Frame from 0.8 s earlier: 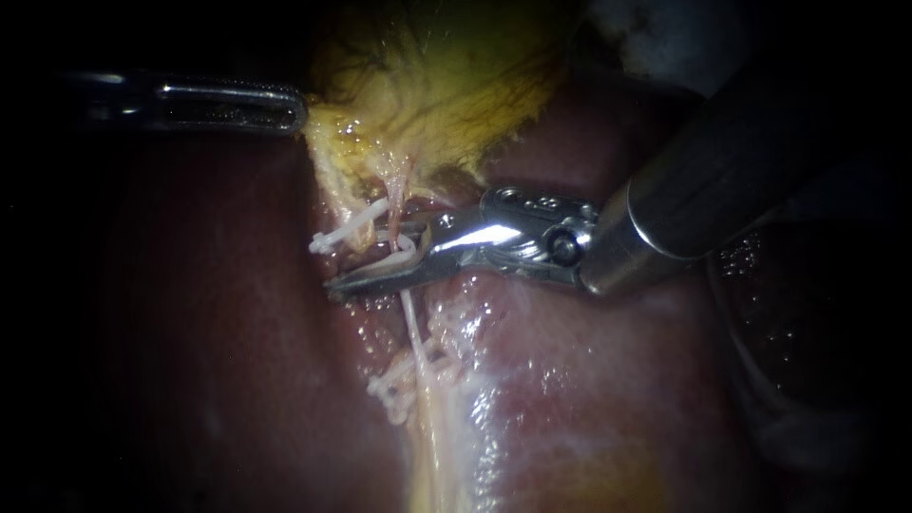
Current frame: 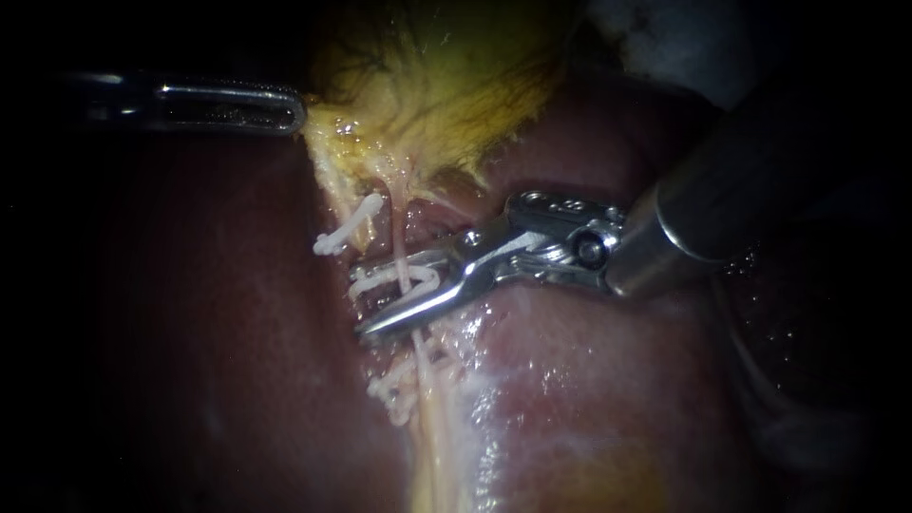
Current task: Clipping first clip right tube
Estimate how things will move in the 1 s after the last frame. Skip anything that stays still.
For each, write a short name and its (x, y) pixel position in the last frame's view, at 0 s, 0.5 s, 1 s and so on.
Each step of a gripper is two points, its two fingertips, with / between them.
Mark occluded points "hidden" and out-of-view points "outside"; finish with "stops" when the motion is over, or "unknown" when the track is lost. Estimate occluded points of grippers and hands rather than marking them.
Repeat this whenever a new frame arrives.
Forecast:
white surgical clip: (395, 286) (402, 335) (417, 362)
right gripper: (358, 336)/(351, 278) (377, 391)/(354, 326) (397, 422)/(366, 354)

